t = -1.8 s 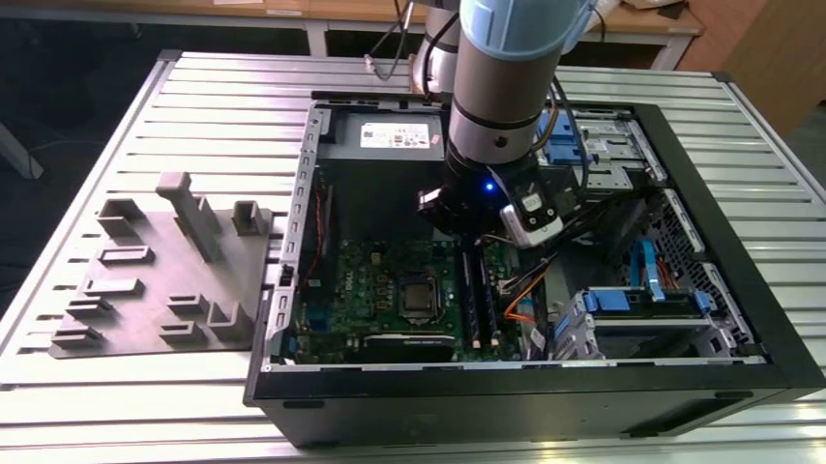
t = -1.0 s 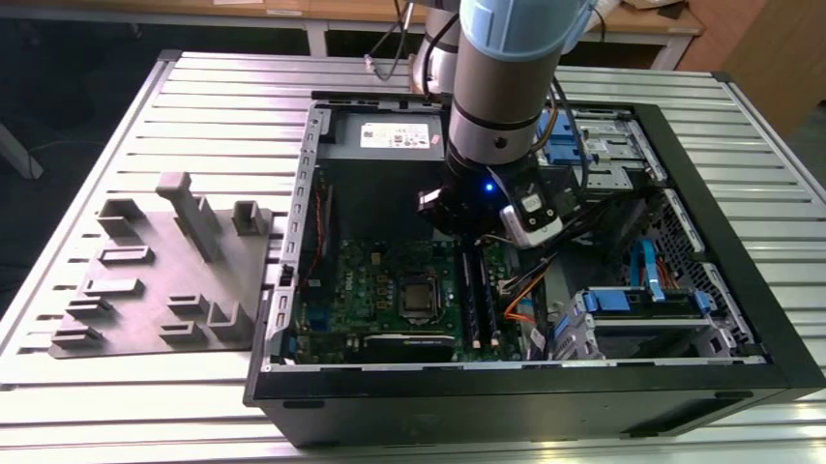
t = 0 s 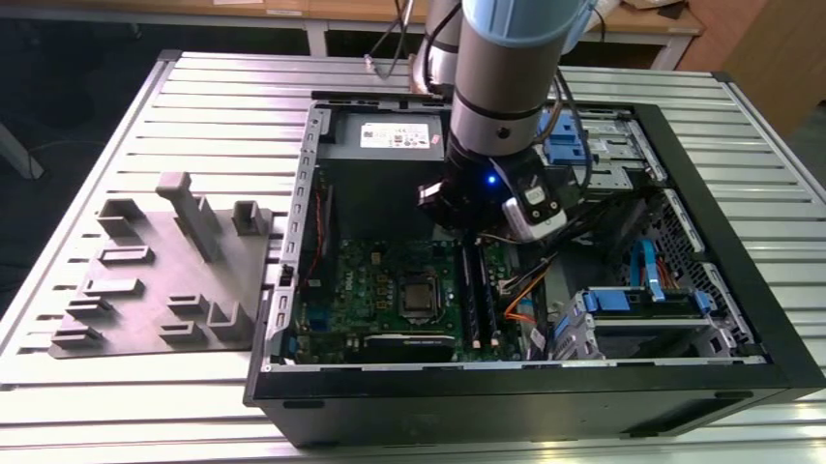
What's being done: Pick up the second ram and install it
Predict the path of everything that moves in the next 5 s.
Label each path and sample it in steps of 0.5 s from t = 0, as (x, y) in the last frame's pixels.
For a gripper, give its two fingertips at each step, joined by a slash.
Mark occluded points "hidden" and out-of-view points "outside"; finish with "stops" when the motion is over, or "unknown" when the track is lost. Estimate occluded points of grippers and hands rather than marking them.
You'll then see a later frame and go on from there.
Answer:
gripper: (469, 242)/(469, 242) (470, 238)/(470, 238) (471, 237)/(471, 237) (471, 241)/(471, 241) (472, 250)/(472, 250) (474, 259)/(474, 259) (475, 269)/(475, 269) (477, 279)/(477, 279) (478, 290)/(478, 290) (480, 301)/(480, 301) (481, 307)/(481, 307)

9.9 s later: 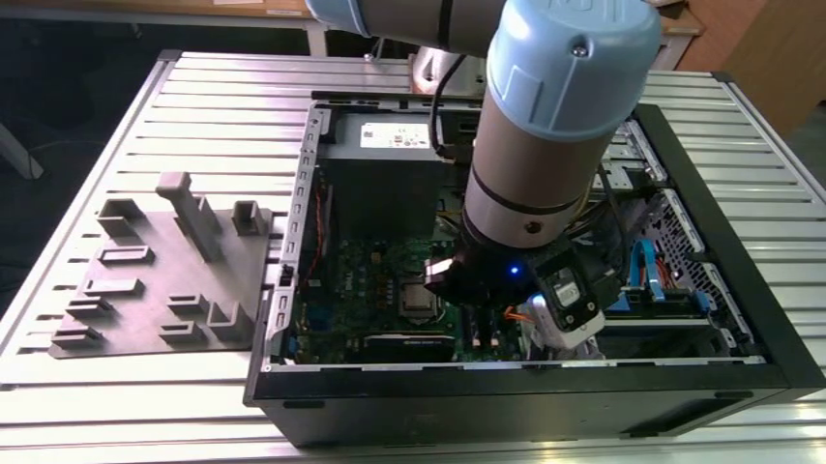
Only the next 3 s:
gripper: (481, 313)/(481, 313) (480, 308)/(480, 308) (479, 298)/(479, 298) (478, 292)/(478, 292) (476, 287)/(476, 287) stops

